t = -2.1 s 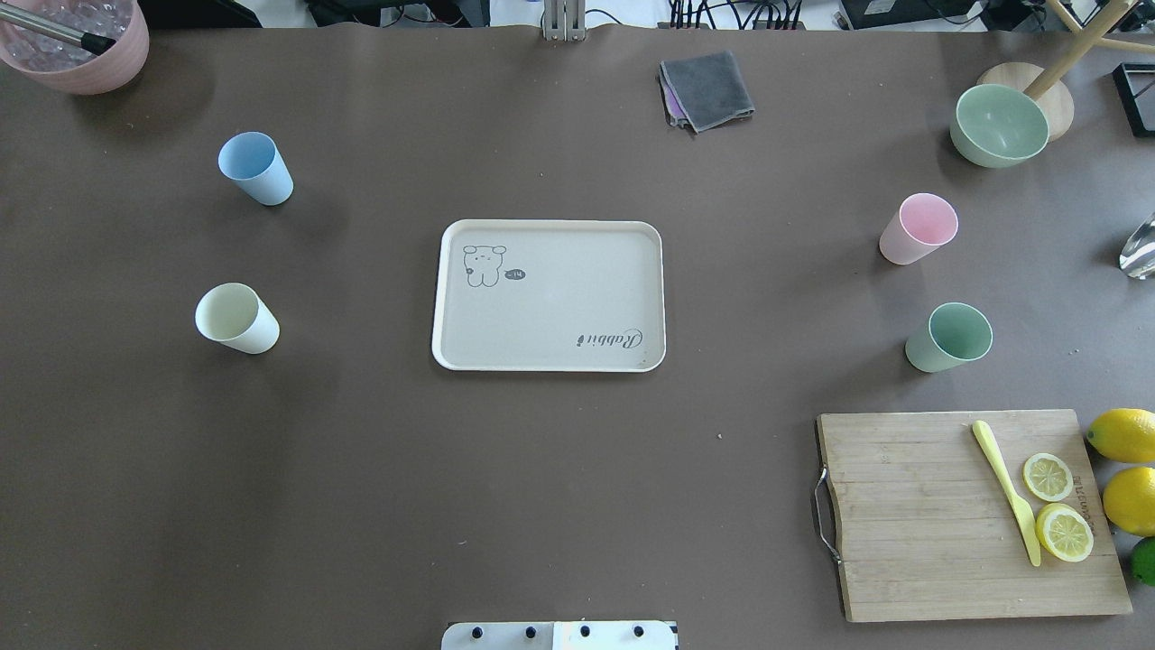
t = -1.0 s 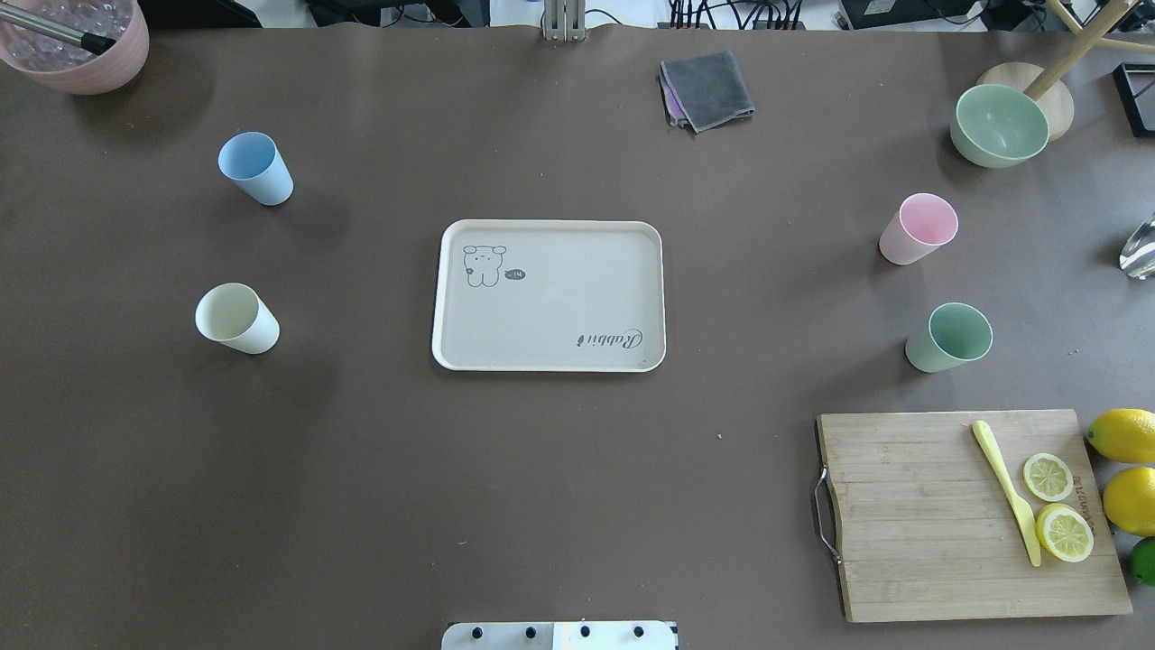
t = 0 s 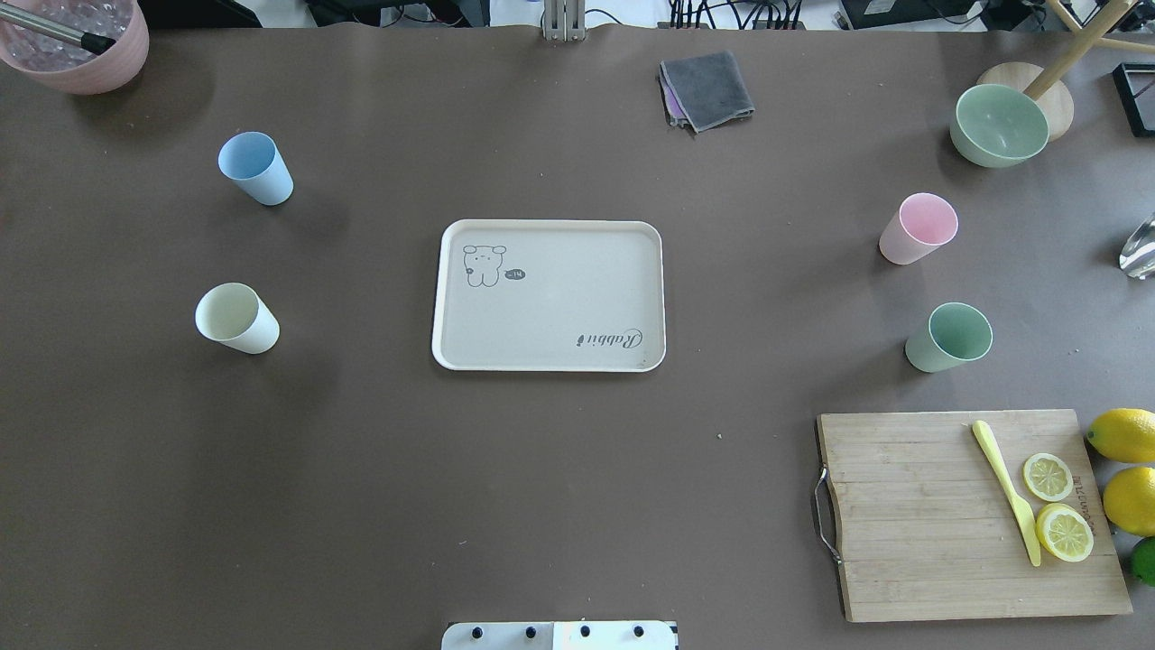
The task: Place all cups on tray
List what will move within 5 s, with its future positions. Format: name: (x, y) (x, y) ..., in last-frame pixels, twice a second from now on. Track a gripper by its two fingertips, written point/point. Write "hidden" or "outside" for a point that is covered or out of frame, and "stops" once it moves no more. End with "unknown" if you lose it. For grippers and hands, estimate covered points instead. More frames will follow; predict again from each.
cream cup: (238, 318) (238, 318) (238, 318) (238, 318) (241, 316) (279, 299) (367, 271) (410, 290) (453, 309) (487, 323) (487, 323)
robot's left gripper: outside outside (58, 252)/(115, 259) (161, 286)/(217, 294) (193, 305)/(229, 312) (240, 295)/(242, 296) (361, 267)/(363, 267) (451, 300)/(453, 301) (455, 307)/(472, 309) (274, 227)/(343, 238) (132, 217)/(204, 240)
robot's right gripper: outside outside (1035, 195)/(1109, 197) (1018, 201)/(1092, 204) (1018, 202)/(1092, 204) (1019, 203)/(1093, 205) (1019, 206)/(1093, 208) (1001, 205)/(1074, 206) (996, 208)/(1068, 207) (977, 203)/(1047, 201) (953, 221)/(1015, 218)

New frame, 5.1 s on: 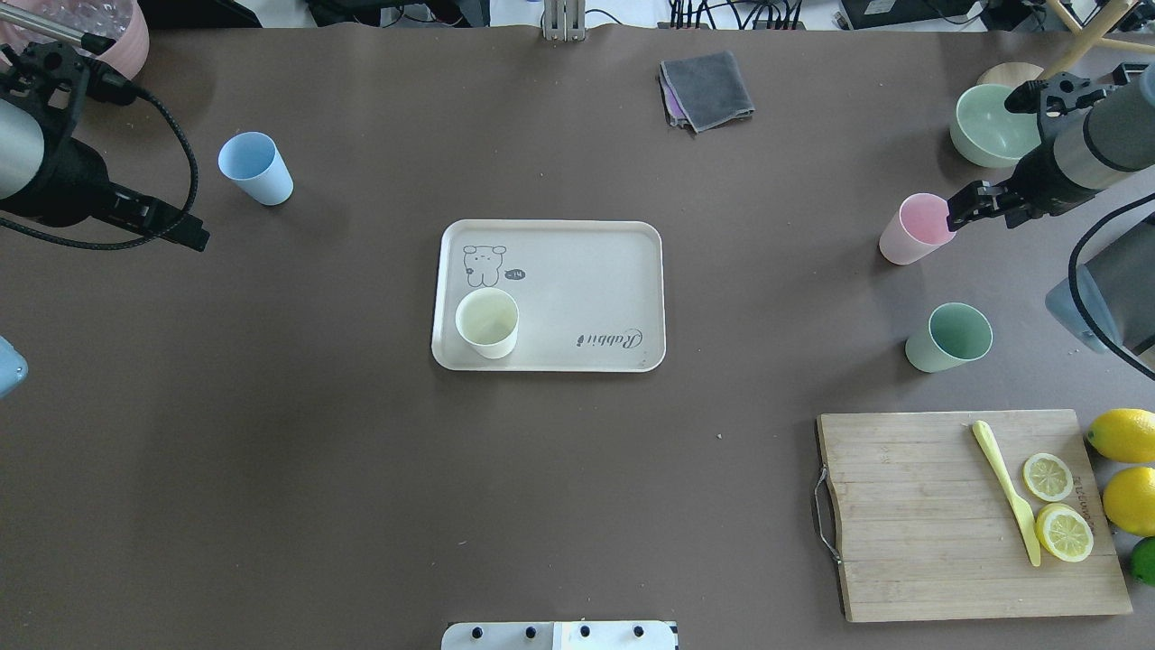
pink cup: (919, 227) (919, 227) (903, 209) (856, 195) (722, 201) (631, 226) (612, 244) stops
robot's left gripper: (130, 217)/(202, 240) (128, 216)/(200, 240) (127, 216)/(199, 240) (128, 216)/(201, 239) (129, 217)/(202, 240) (134, 215)/(206, 238) (136, 215)/(208, 238) (132, 164)/(204, 183) (160, 119)/(228, 134) (175, 124)/(237, 137) (197, 148)/(255, 164)
robot's right gripper: (951, 223)/(1011, 220) (944, 232)/(983, 229) (937, 228)/(943, 227) (894, 184)/(896, 184) (754, 188)/(757, 189) (647, 235)/(649, 236) (622, 231)/(646, 240) (679, 158)/(749, 177) (886, 142)/(966, 152) (1019, 178)/(1100, 179) (1030, 184)/(1112, 183)

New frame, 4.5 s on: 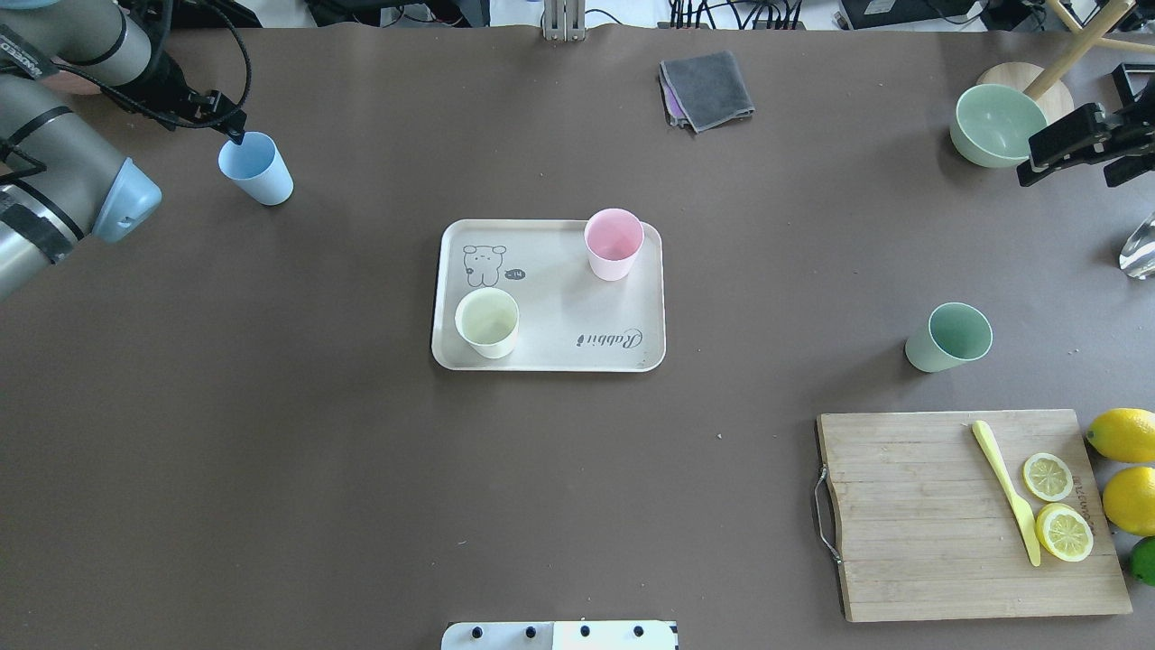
blue cup: (256, 168) (256, 168) (267, 161) (317, 156) (424, 202) (475, 237) (482, 252) stops
green cup: (949, 338) (949, 338) (949, 338) (949, 338) (949, 338) (949, 338) (949, 338) (949, 338) (949, 338) (917, 329) (852, 310)
robot's left gripper: (177, 125)/(238, 139) (198, 150)/(256, 165) (233, 160)/(243, 163) (281, 139)/(283, 140) (421, 208)/(422, 208) (455, 241)/(457, 241) (438, 235)/(461, 237) (218, 146)/(285, 161) (121, 139)/(188, 162) stops
robot's right gripper: (1020, 179)/(1102, 179) (1030, 184)/(1112, 183) (1032, 185)/(1114, 184) (1073, 225)/(1152, 215) (1133, 282)/outside (1138, 290)/outside (1132, 287)/outside (1040, 294)/(1113, 293) (973, 324)/(1043, 322) (957, 339)/(1012, 337) (949, 334)/(958, 333)

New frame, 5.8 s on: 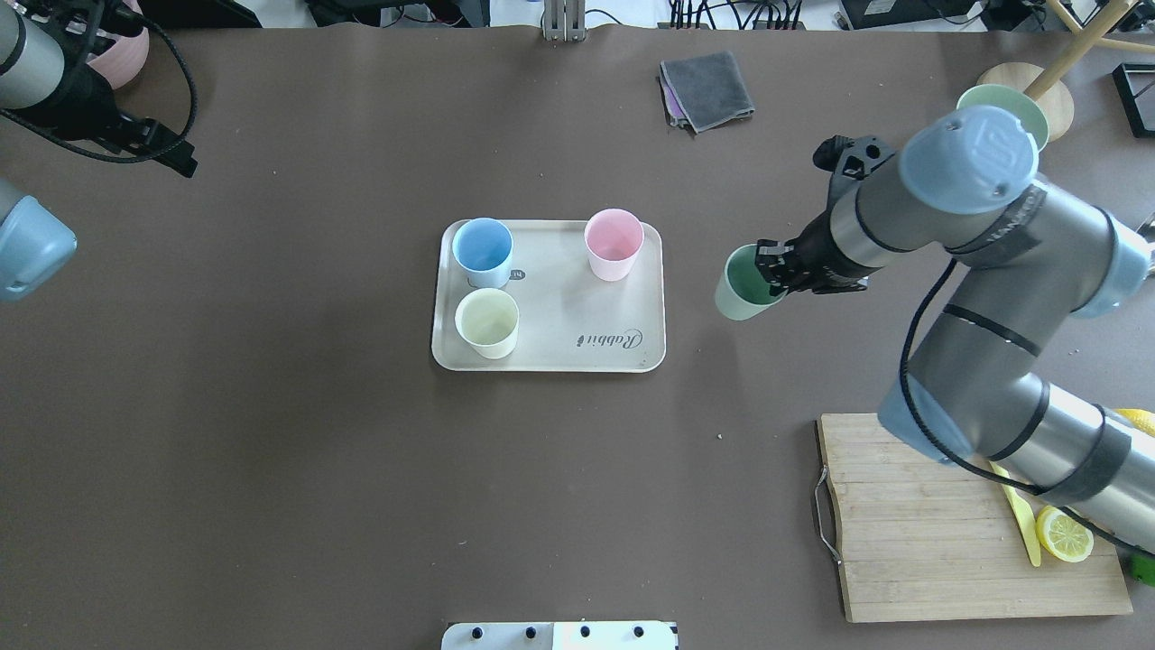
green cup: (751, 282) (626, 306) (609, 313) stops
robot's left gripper: (122, 145)/(189, 168) (122, 146)/(189, 169) (122, 146)/(189, 169) (103, 146)/(170, 170) outside/(5, 186) outside outside outside stops
robot's right gripper: (782, 286)/(784, 286) (650, 311)/(652, 312) (624, 308)/(636, 312) (648, 234)/(713, 252) (914, 157)/(988, 156) outside outside stops

